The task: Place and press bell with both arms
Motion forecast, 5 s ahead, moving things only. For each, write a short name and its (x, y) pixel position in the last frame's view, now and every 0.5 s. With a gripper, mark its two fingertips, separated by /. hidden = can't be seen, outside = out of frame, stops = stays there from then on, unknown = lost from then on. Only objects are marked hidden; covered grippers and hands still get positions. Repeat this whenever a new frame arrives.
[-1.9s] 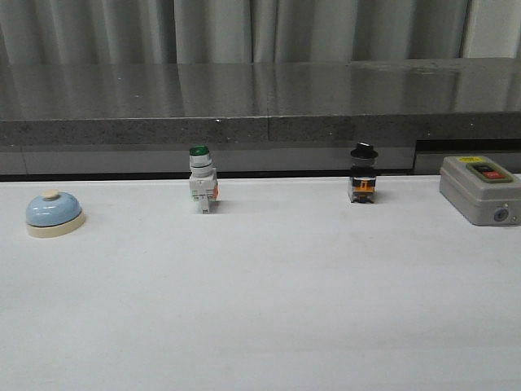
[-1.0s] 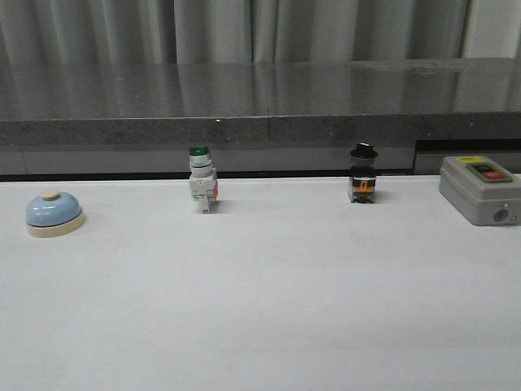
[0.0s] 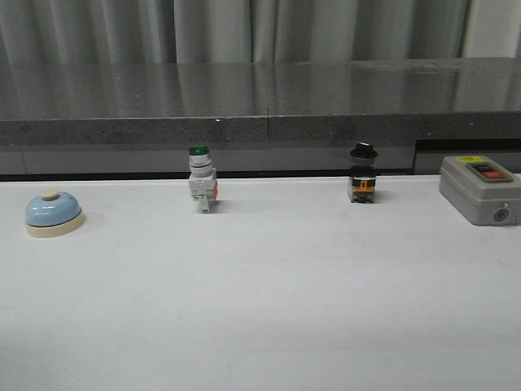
blue bell with cream base: (55, 214) (55, 214) (55, 214) (55, 214) (56, 215) (72, 187) (142, 148) (242, 221) (282, 254) stops
robot's left gripper: outside outside (5, 133)/(61, 128) (32, 194)/(84, 191) (45, 218)/(93, 217) (48, 211)/(84, 210) (139, 148)/(176, 150) (263, 223)/(302, 235) (274, 253)/(312, 268) (271, 251)/(318, 268) (275, 155)/(328, 162)

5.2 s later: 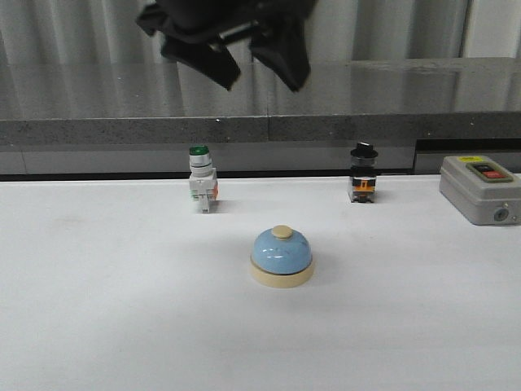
robot's left gripper: (245, 83)/(298, 81) (21, 13)/(75, 4) outside outside outside outside outside outside stops

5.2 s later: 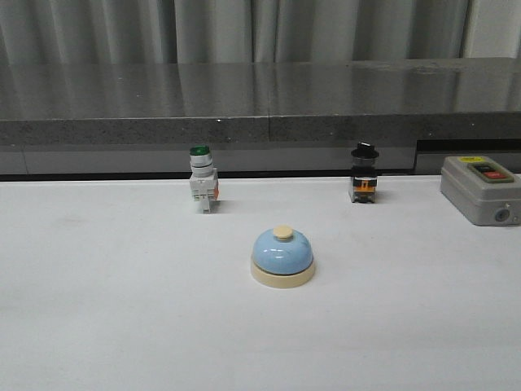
robot's right gripper: outside outside (409, 115)/(409, 115) (301, 180)/(301, 180) (286, 207)/(286, 207) (282, 233)/(282, 233) (293, 126)/(293, 126) (490, 27)/(490, 27) outside outside outside

